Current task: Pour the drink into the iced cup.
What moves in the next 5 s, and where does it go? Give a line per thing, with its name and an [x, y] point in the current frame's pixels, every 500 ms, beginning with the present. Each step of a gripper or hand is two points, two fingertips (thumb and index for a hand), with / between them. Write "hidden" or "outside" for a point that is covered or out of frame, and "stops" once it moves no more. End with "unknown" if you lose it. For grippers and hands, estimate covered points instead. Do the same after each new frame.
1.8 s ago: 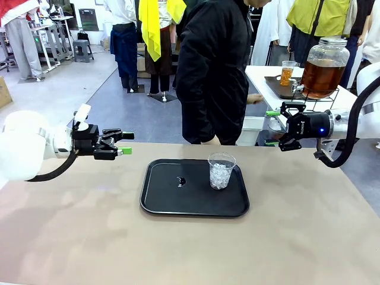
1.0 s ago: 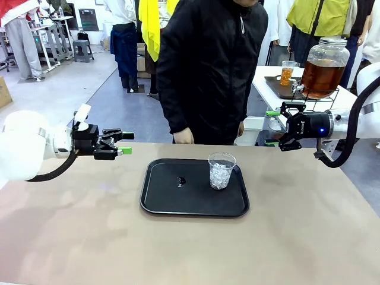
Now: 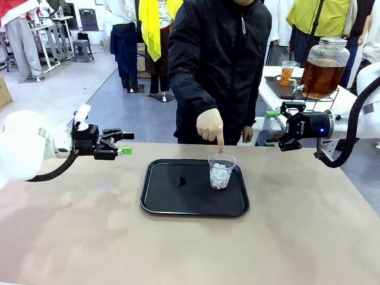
hand on the right: [244, 139]/[246, 142] [244, 139]/[245, 143] [243, 141]/[244, 145] [240, 142]/[242, 146] [235, 142]/[237, 147] [232, 142]/[235, 147] stops
robot's right gripper: [265, 141]/[265, 115] [265, 141]/[265, 115] [265, 137]/[267, 114] [264, 133]/[269, 121] [264, 133]/[269, 121] [261, 131]/[266, 137] [259, 145]/[261, 157] [259, 146]/[261, 158] [249, 150]/[253, 163] [239, 159]/[244, 173] [234, 161]/[239, 175]

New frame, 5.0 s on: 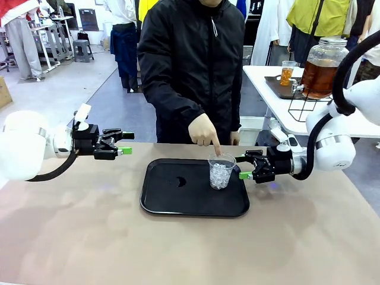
clear plastic cup with ice: [221, 171] [221, 171] [221, 171] [221, 171] [221, 171] [220, 169] [222, 162] [229, 125] [230, 119] stops
hand on the left: [210, 140]/[218, 156] [208, 137]/[219, 151] [195, 131]/[202, 138] [178, 133]/[175, 137] [165, 138]/[161, 142] [169, 140]/[166, 144] [170, 140]/[166, 144] [169, 140]/[166, 144] [170, 140]/[167, 145] [186, 127]/[183, 133] [219, 105]/[208, 118]
hand on the right: [232, 142]/[234, 147] [234, 142]/[236, 147] [239, 142]/[241, 147] [245, 143]/[248, 147] [248, 143]/[250, 147] [247, 142]/[250, 147] [246, 142]/[248, 147] stops
robot's right gripper: [234, 161]/[239, 175] [230, 162]/[235, 176] [225, 162]/[230, 175] [220, 163]/[225, 177] [214, 163]/[219, 177] [212, 166]/[215, 177] [213, 160]/[217, 169] [223, 118]/[226, 125] stops

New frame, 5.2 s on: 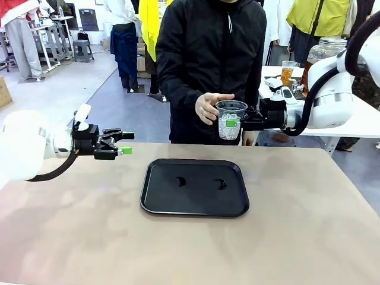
clear plastic cup with ice: [230, 120] [230, 120] [230, 120] [230, 120] [231, 119] [229, 117] [226, 116] [225, 116] [225, 116] [228, 115] [242, 111]
hand on the left: [233, 96]/[218, 113] [239, 104]/[231, 115] [239, 105]/[232, 115] [239, 105]/[232, 115] [240, 105]/[232, 115] [237, 102]/[230, 112] [235, 100]/[226, 110] [234, 101]/[225, 111] [234, 101]/[225, 111] [236, 100]/[228, 110] [251, 97]/[247, 107]
hand on the right: [244, 142]/[246, 147] [246, 142]/[248, 146] [250, 140]/[252, 144] [251, 140]/[252, 144] [250, 141]/[252, 145] [248, 141]/[250, 144] [248, 140]/[249, 143] [249, 140]/[250, 143] [249, 140]/[251, 143] [248, 138]/[250, 142] [247, 130]/[249, 134]
robot's right gripper: [223, 116]/[226, 122] [223, 116]/[226, 122] [223, 116]/[226, 122] [223, 116]/[226, 122] [223, 116]/[226, 122] [229, 117]/[233, 125] [246, 127]/[251, 137] [257, 143]/[264, 156] [260, 144]/[267, 158] stops

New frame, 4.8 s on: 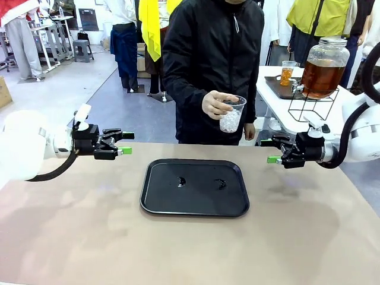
clear plastic cup with ice: [231, 113] [259, 107] [278, 104] [284, 105] stops
hand on the left: [238, 99]/[233, 109] [271, 94]/[269, 104] [294, 93]/[292, 100] [300, 94]/[298, 100] stops
hand on the right: [246, 136]/[248, 140] [248, 122]/[251, 125] [263, 103]/[266, 104] [281, 85]/[285, 85] [290, 78]/[295, 78] [291, 78]/[297, 79] [294, 77]/[298, 79] [296, 77]/[300, 79] [299, 77]/[302, 79] stops

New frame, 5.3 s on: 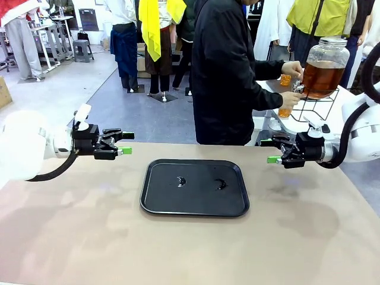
clear plastic cup with ice: [287, 105] [287, 105] [285, 106] [281, 104] [274, 97] [272, 87] [285, 78] hidden hidden hidden hidden
hand on the left: [303, 95]/[299, 100] [303, 95]/[299, 100] [302, 95]/[298, 101] [299, 93]/[294, 99] [292, 87]/[287, 93] [286, 78]/[283, 84] [278, 86]/[277, 91] [268, 106]/[266, 111] [260, 123]/[256, 128] [233, 145]/[229, 151] [223, 148]/[218, 154]
hand on the right: [299, 76]/[302, 78] [296, 76]/[300, 79] [275, 84]/[284, 81] [271, 88]/[281, 85] [270, 86]/[280, 85] [269, 80]/[279, 77] [286, 75]/[294, 69] [297, 77]/[303, 72] [297, 83]/[304, 78] [272, 80]/[278, 77] outside

